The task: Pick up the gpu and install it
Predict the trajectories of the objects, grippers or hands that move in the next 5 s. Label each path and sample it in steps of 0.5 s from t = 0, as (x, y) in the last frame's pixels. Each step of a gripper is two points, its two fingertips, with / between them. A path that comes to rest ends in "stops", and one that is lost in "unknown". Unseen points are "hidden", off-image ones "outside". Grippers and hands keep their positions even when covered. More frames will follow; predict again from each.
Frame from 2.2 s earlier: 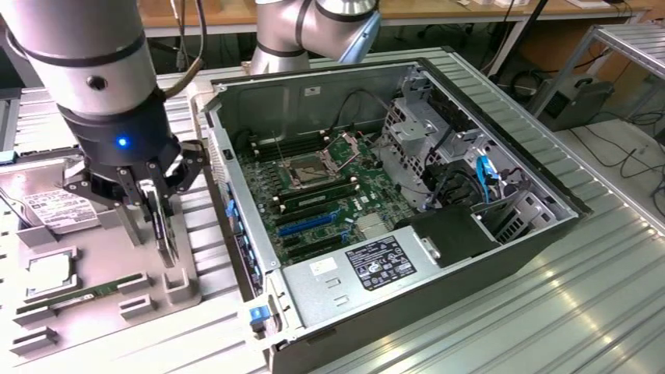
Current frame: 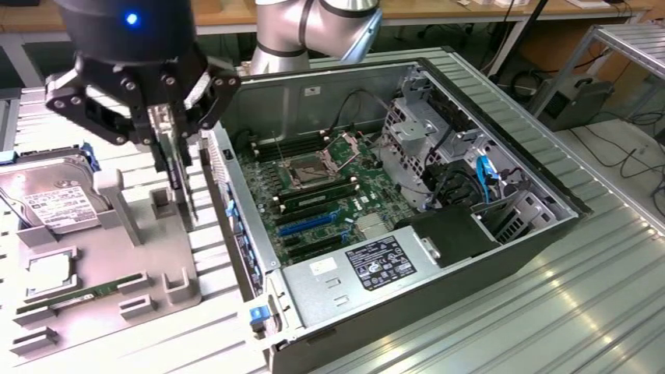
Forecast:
graphics card: (175, 170) (198, 164) (222, 158) (246, 151) (270, 145) (293, 143) (315, 142) (330, 141) (343, 140) (356, 139) (356, 139)
gripper: (182, 162)/(164, 166) (202, 144)/(184, 148) (225, 131)/(207, 134) (247, 127)/(230, 130) (268, 127)/(252, 129) (293, 130)/(278, 133) (319, 134)/(305, 136) (343, 137)/(330, 139) (359, 137)/(347, 140) (366, 138)/(355, 140) (366, 138)/(355, 140)

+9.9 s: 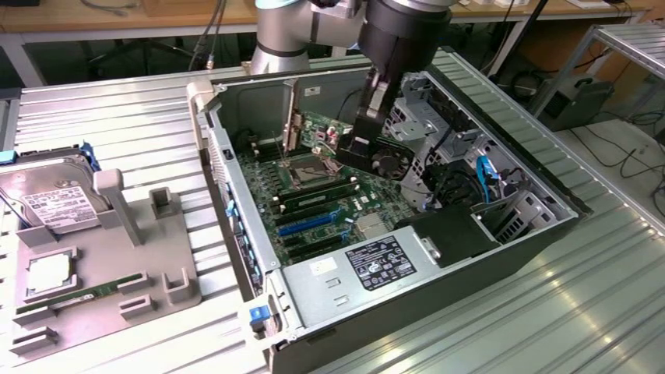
graphics card: (347, 144) (346, 146) (346, 149) (345, 152) (344, 155) (343, 159) (340, 163) (336, 170) (327, 177) (319, 183) (312, 189)
gripper: (362, 143)/(359, 151) (361, 144)/(359, 153) (360, 147)/(360, 156) (359, 149)/(360, 158) (357, 148)/(359, 157) (355, 151)/(358, 160) (353, 156)/(357, 165) (350, 162)/(355, 171) (341, 169)/(346, 178) (330, 178)/(334, 187) (324, 182)/(328, 190)

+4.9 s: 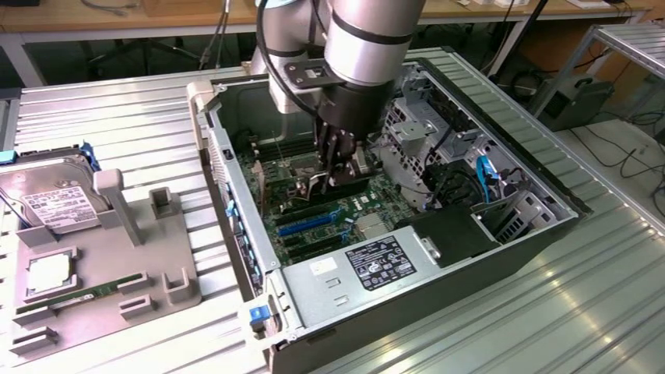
graphics card: (313, 188) (311, 193) (308, 198) (306, 204) (306, 209) (306, 212) stops
gripper: (325, 181)/(330, 190) (320, 186)/(325, 195) (319, 192)/(323, 200) (317, 196)/(322, 205) (314, 200)/(319, 209) (312, 208)/(316, 216) (311, 210)/(315, 218) (310, 207)/(316, 220) (310, 197)/(319, 216) (311, 186)/(321, 206) (314, 177)/(322, 192)

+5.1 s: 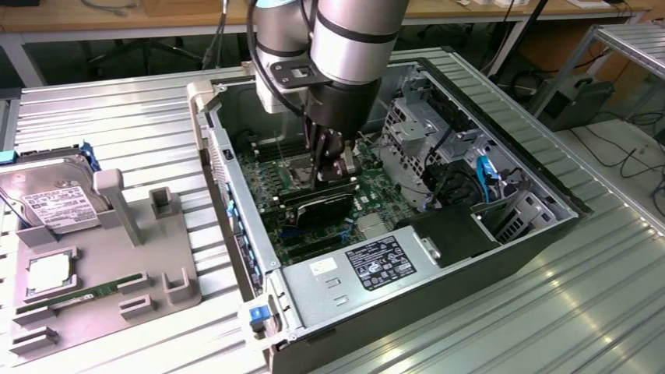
gripper: (316, 180)/(320, 189) (318, 184)/(318, 185) (318, 184)/(318, 185) (318, 184)/(318, 185) (316, 186)/(316, 186) (310, 190)/(311, 190) (308, 194)/(308, 194) (307, 198)/(308, 198) (307, 202)/(307, 202) (307, 198)/(307, 198) (308, 190)/(309, 190)

